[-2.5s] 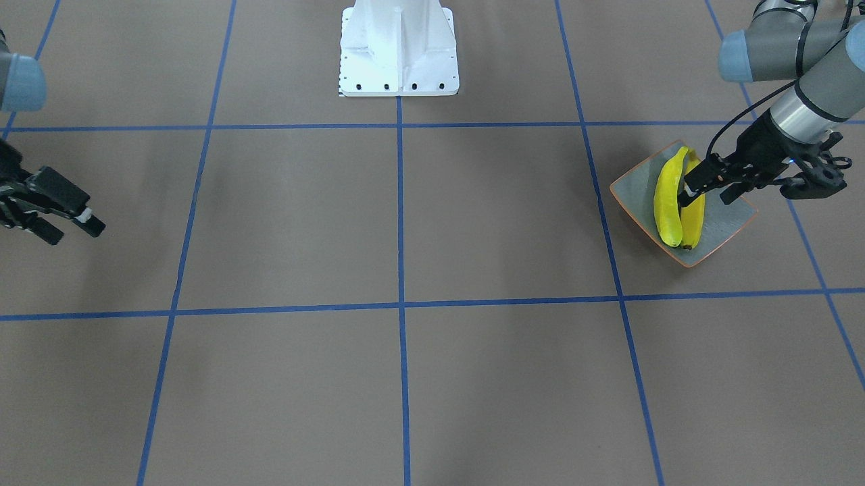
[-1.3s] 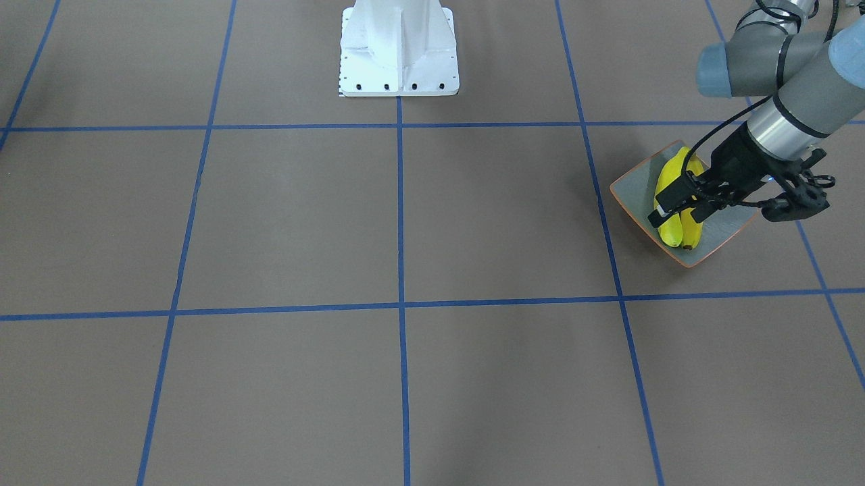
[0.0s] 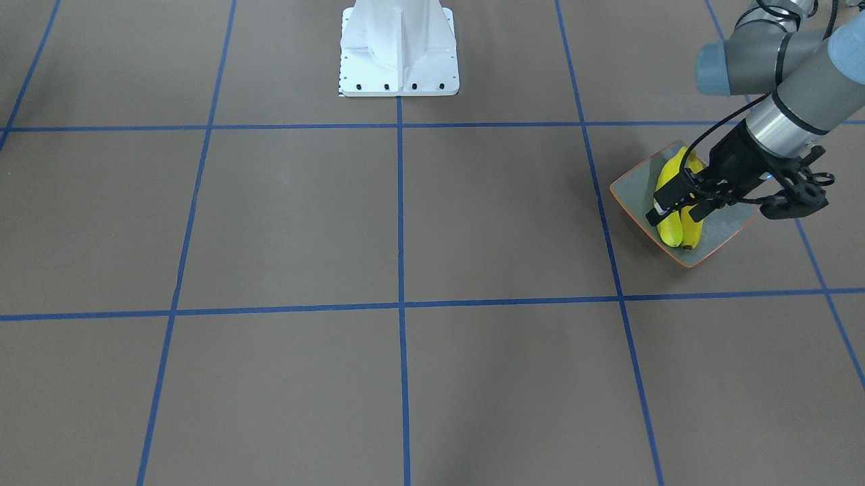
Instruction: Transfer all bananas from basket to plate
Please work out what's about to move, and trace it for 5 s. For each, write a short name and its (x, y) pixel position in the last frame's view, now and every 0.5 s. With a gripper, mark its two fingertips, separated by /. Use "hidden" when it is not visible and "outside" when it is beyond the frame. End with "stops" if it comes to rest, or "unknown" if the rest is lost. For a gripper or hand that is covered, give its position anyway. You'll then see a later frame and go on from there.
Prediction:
straighter yellow banana: hidden hidden hidden hidden hidden hidden hidden hidden hidden (185, 278) (286, 257)
robot's left gripper: (691, 219)/(650, 221) (691, 219)/(651, 221) (691, 219)/(650, 221) (689, 218)/(649, 221) (684, 218)/(644, 222) (679, 220)/(639, 223) (671, 221)/(631, 224) (658, 235)/(617, 237) (629, 262)/(588, 262) (556, 264)/(517, 261) (474, 239)/(431, 227)
robot's right gripper: outside outside outside outside outside outside outside outside (37, 244)/(16, 246) (226, 245)/(205, 247) (313, 220)/(294, 225)

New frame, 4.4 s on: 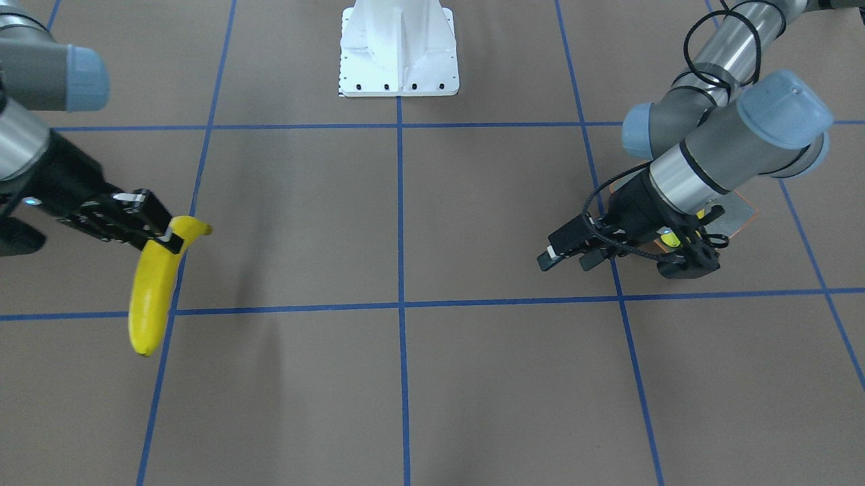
straighter yellow banana: (155, 283) (266, 263) (317, 240) (344, 225) (351, 220) (358, 216) (368, 212) (384, 209) (399, 205) (441, 210) (555, 235)
robot's left gripper: (581, 266)/(542, 265) (492, 247)/(450, 238) (441, 217)/(397, 203) (411, 199)/(370, 184) (394, 199)/(356, 184) (381, 198)/(343, 182) (374, 197)/(339, 183) (365, 197)/(340, 187) (361, 197)/(343, 190) (435, 206)/(421, 202) (568, 240)/(555, 235)
robot's right gripper: (184, 248)/(163, 250) (295, 228)/(275, 231) (345, 197)/(326, 206) (363, 179)/(345, 191) (368, 171)/(351, 185) (373, 162)/(356, 178) (374, 159)/(357, 175) (375, 157)/(358, 173) (363, 133)/(333, 170) (303, 147)/(272, 185) (246, 189)/(214, 216)

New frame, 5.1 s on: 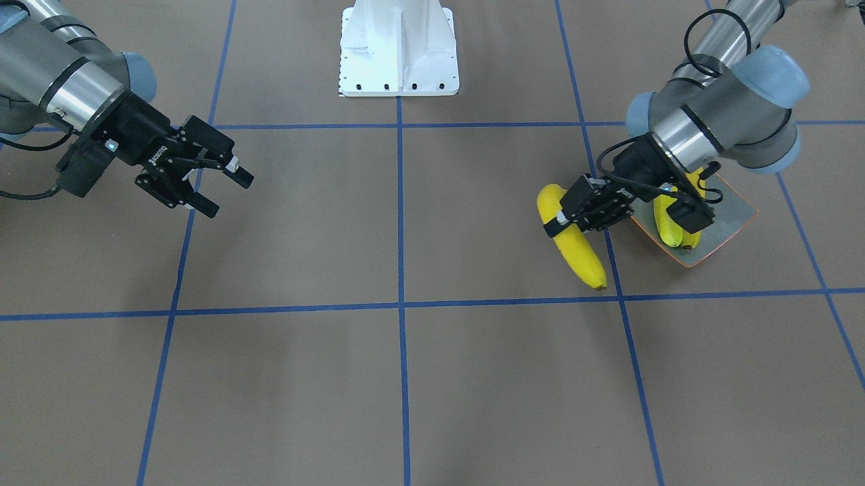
straighter yellow banana: (570, 239) (706, 255) (739, 245) (757, 232) (749, 224) (746, 220) (727, 215) (706, 210) stops
robot's left gripper: (586, 243)/(573, 238) (696, 253)/(678, 249) (755, 245)/(732, 246) (762, 229)/(738, 232) (748, 220)/(725, 223) (744, 216)/(722, 218) (744, 211)/(714, 215) (744, 202)/(693, 207) (698, 202)/(648, 203) (656, 205)/(607, 204) (650, 208)/(601, 207)
robot's right gripper: (239, 194)/(207, 219) (181, 230)/(148, 247) (115, 254)/(74, 267) (96, 265)/(49, 277) (96, 267)/(49, 278) (96, 266)/(49, 277) (96, 264)/(49, 275) (95, 263)/(49, 274) (44, 262)/outside outside outside

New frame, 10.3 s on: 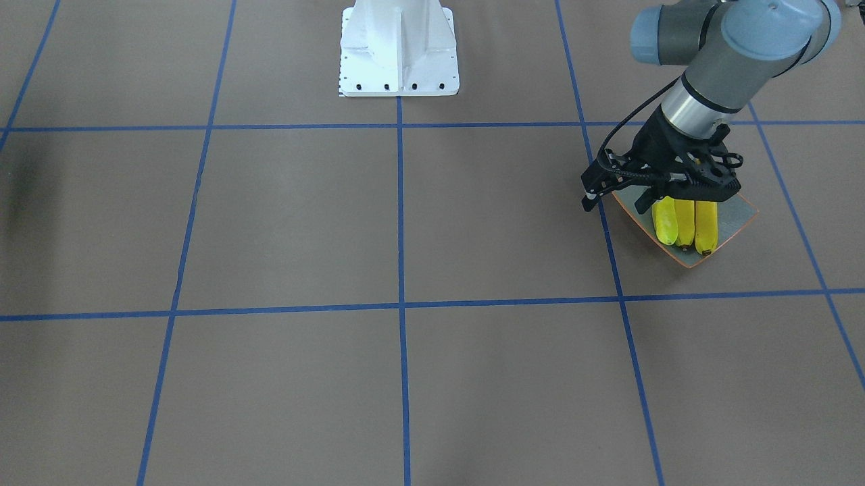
curved yellow banana: hidden hidden hidden (243, 200) (282, 189) (322, 177) (358, 166) (362, 162) (365, 159) stops
robot's left gripper: (634, 212)/(586, 209) (611, 244)/(569, 236) (579, 255)/(541, 241) (538, 246)/(501, 224) (482, 223)/(445, 195) (446, 200)/(409, 170) (427, 189)/(389, 158) (417, 183)/(380, 154) (413, 184)/(375, 154) (404, 181)/(367, 150) (396, 178)/(362, 151)
robot's right gripper: outside (41, 235)/(19, 243) (196, 199)/(176, 208) (273, 175)/(254, 182) (320, 159)/(300, 166) (356, 143)/(337, 152) (375, 140)/(356, 151) (381, 138)/(363, 150) (383, 132)/(364, 144) stops

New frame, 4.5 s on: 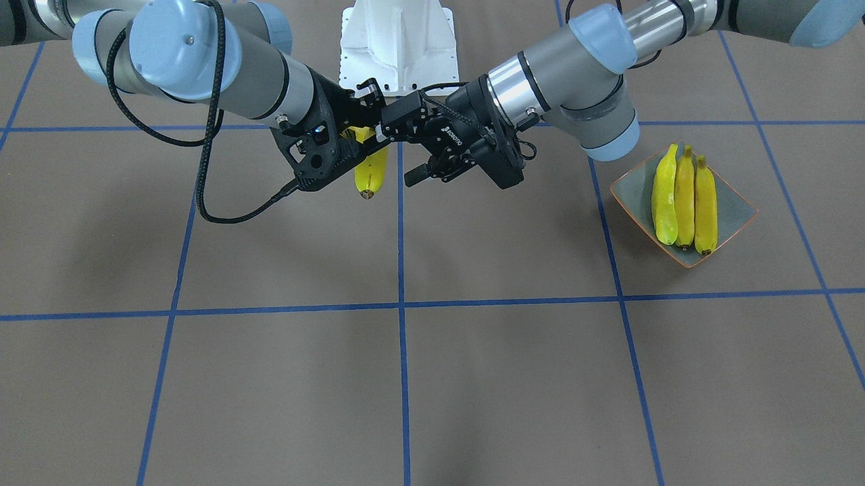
curved yellow banana: (369, 155) (370, 154) (370, 152) (370, 151) (369, 149) (388, 150) (481, 161) (575, 172) (627, 178) (658, 183) (690, 187)
robot's left gripper: (404, 181)/(367, 150) (396, 178)/(362, 151) (390, 177)/(359, 152) (382, 174)/(356, 153) (372, 168)/(356, 156) (378, 172)/(362, 160) (460, 188)/(446, 179) (577, 200)/(565, 193) (658, 217)/(647, 214) (693, 213)/(684, 213) (715, 217)/(706, 219)
robot's right gripper: (385, 128)/(367, 141) (386, 126)/(368, 139) (386, 125)/(368, 138) (387, 123)/(368, 137) (386, 120)/(361, 140) (358, 109)/(316, 146) (315, 134)/(271, 167) (297, 154)/(252, 183) (292, 162)/(246, 189) (287, 167)/(240, 192) (285, 168)/(237, 193)

